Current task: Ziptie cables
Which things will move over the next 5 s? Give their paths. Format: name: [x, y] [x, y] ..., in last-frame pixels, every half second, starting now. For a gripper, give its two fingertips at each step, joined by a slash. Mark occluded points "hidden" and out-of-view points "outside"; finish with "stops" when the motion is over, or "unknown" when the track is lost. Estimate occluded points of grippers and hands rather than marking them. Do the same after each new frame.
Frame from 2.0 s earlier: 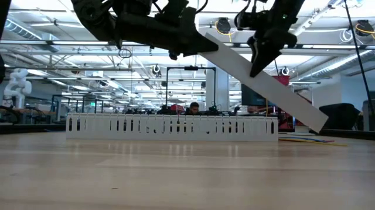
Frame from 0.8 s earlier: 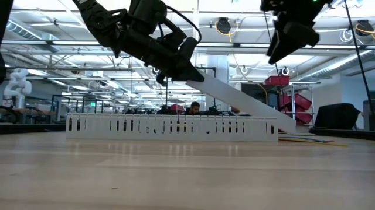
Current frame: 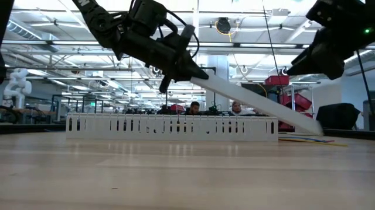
white slotted cable duct: [172, 127] [172, 127] [172, 127] [172, 127] [172, 127] [172, 127] [172, 127] [172, 127] [179, 127] [153, 126] [127, 125]
long white duct cover: [257, 104] [270, 104] [281, 103] [282, 100] [283, 99] [287, 91] [299, 75] [309, 71] stops
bundle of colored wires: [212, 136] [212, 136] [212, 136] [212, 136] [212, 136] [212, 136] [212, 136] [212, 136] [219, 136] [193, 135] [168, 135]
robot's left gripper: [208, 76]/[208, 76] [210, 72]/[210, 72] [210, 71]/[210, 71] [211, 67]/[212, 67] [212, 67]/[212, 66] [192, 41]/[191, 38] [206, 54]/[202, 53] [214, 96]/[214, 97] [228, 115]/[233, 115] [204, 133]/[206, 134] [169, 70]/[168, 67]
robot's right gripper: [287, 71]/[292, 63] [266, 82]/[270, 71] [257, 98]/[260, 87] [257, 105]/[260, 89] [259, 103]/[260, 94] [264, 96]/[264, 87] [291, 81]/[283, 77] [306, 82]/[297, 79] [309, 82]/[300, 79] [309, 82]/[300, 79] [305, 82]/[296, 79]

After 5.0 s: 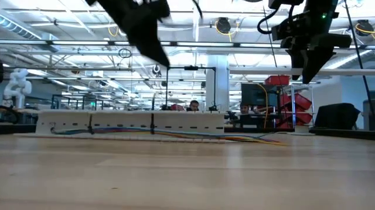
white slotted cable duct: [127, 125] [127, 125] [127, 125] [127, 125] [127, 124] [129, 101] [136, 105] [145, 117] [152, 127] [146, 127] [138, 126]
long white duct cover: [309, 72] [306, 71] [302, 71] [300, 71] [300, 71] [303, 75] [304, 77] [304, 79] [303, 80] [300, 81] [295, 87]
bundle of colored wires: [168, 135] [168, 135] [168, 135] [168, 135] [177, 136] [166, 106] [168, 110] [176, 124] [182, 135] [174, 134] [165, 133]
robot's left gripper: [169, 70]/[168, 67] [151, 52]/[147, 50] [135, 90]/[129, 104] [133, 110]/[128, 128] [140, 113]/[138, 118] [143, 103]/[143, 104] [136, 109]/[135, 111] [166, 85]/[163, 85] [186, 100]/[178, 103] [195, 113]/[190, 121] [181, 119]/[181, 127]
robot's right gripper: [305, 82]/[296, 79] [303, 82]/[294, 79] [294, 81]/[287, 78] [292, 80]/[285, 78] [292, 81]/[285, 78] [294, 82]/[286, 80] [293, 99]/[284, 95] [291, 98]/[285, 93] [307, 93]/[296, 88] [297, 94]/[291, 90] [286, 95]/[285, 89]

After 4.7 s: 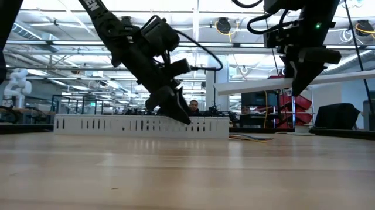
white slotted cable duct: [142, 127] [136, 126] [134, 126] stops
long white duct cover: [298, 82] [293, 90] [296, 101] [298, 111] [299, 114] [298, 111] [300, 107] [302, 102] [304, 98] [306, 102] [308, 104]
bundle of colored wires: [169, 134] [163, 133] stops
robot's left gripper: [192, 113]/[190, 121] [181, 121]/[180, 128] [168, 132]/[160, 139] [172, 131]/[166, 137] [174, 131]/[167, 137] [175, 129]/[168, 134] [189, 99]/[187, 101] [208, 102]/[210, 100] [211, 97]/[216, 94] [208, 119]/[213, 119] [207, 101]/[212, 98]
robot's right gripper: [296, 95]/[290, 90] [266, 96]/[268, 94] [284, 108]/[277, 106] [287, 125]/[279, 123] [288, 125]/[280, 124] [290, 121]/[282, 120] [291, 121]/[283, 120] [289, 109]/[281, 110] [295, 106]/[287, 107] [301, 110]/[293, 111] [300, 113]/[292, 113]

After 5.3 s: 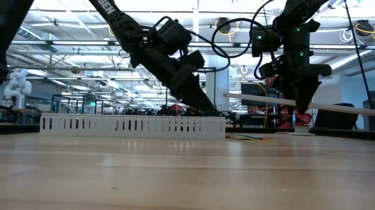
long white duct cover: [306, 104] [304, 104] [301, 111] [297, 117] [293, 109] [295, 115] [295, 118] [295, 120] [295, 123] stops
robot's left gripper: [208, 110]/[211, 107] [202, 127]/[206, 130] [200, 132]/[202, 135] [201, 136]/[203, 138] [201, 138]/[203, 140] stops
robot's right gripper: [300, 113]/[291, 113] [296, 113]/[288, 113] [294, 125]/[285, 124] [291, 130]/[283, 129] [280, 116]/[274, 117] [289, 126]/[281, 126] [290, 128]/[281, 129] [291, 128]/[280, 129] [286, 116]/[274, 118] [254, 108]/[244, 112] [248, 110]/[239, 121]

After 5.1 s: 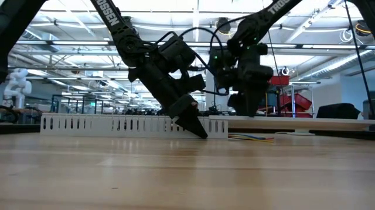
white slotted cable duct: [134, 126] [134, 126] [134, 126] [134, 126] [134, 126] [134, 126] [134, 126] [134, 126] [133, 126] [122, 126] [120, 125]
long white duct cover: [295, 123] [295, 123] [296, 121] [296, 116] [295, 117] [295, 120] [294, 120] [294, 120] [289, 121] [276, 120] [270, 120]
bundle of colored wires: [165, 133] [165, 133] [165, 133] [164, 133] [164, 133] [164, 133] [164, 133] [164, 133] [164, 133] [154, 133] [151, 133]
robot's left gripper: [200, 139]/[202, 142] [200, 139]/[202, 142] [200, 139]/[202, 142] [200, 139]/[202, 142] [200, 139]/[202, 142] [200, 139]/[202, 142] [200, 139]/[202, 142] [200, 139]/[202, 142] [201, 138]/[203, 141] [191, 120]/[191, 122] [162, 133]/[161, 136]
robot's right gripper: [249, 116]/[241, 126] [252, 126]/[244, 134] [253, 128]/[248, 131] [252, 120]/[246, 121] [252, 128]/[246, 128] [255, 124]/[244, 125] [242, 94]/[236, 98] [222, 105]/[222, 105] [215, 121]/[215, 121] [211, 123]/[211, 123] [212, 123]/[212, 123]

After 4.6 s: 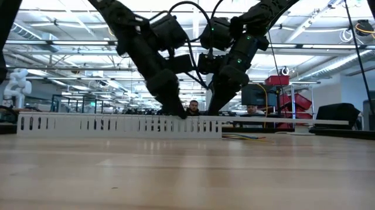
white slotted cable duct: [120, 125] [120, 125] [120, 125] [125, 125] [125, 125] [126, 125] [123, 125] [126, 125] [135, 126] stops
long white duct cover: [274, 120] [269, 120] [265, 119] [273, 119] [269, 120] [269, 120] [268, 120] [272, 120] [282, 120] [285, 120] [285, 120]
bundle of colored wires: [152, 133] [151, 133] [151, 133] [155, 133] [155, 133] [155, 133] [153, 133] [156, 133] [164, 133] stops
robot's left gripper: [186, 116]/[186, 117] [162, 134]/[161, 137] [164, 134]/[164, 136] [167, 134]/[167, 137] [165, 135]/[164, 138] [166, 134]/[165, 138] [176, 115]/[175, 116] [188, 120]/[190, 121] [185, 120]/[187, 123] [184, 109]/[184, 113] [188, 118]/[187, 122]
robot's right gripper: [211, 123]/[211, 123] [211, 123]/[211, 123] [196, 125]/[196, 125] [209, 101]/[209, 101] [207, 121]/[207, 121] [202, 117]/[202, 117] [205, 119]/[205, 119] stops

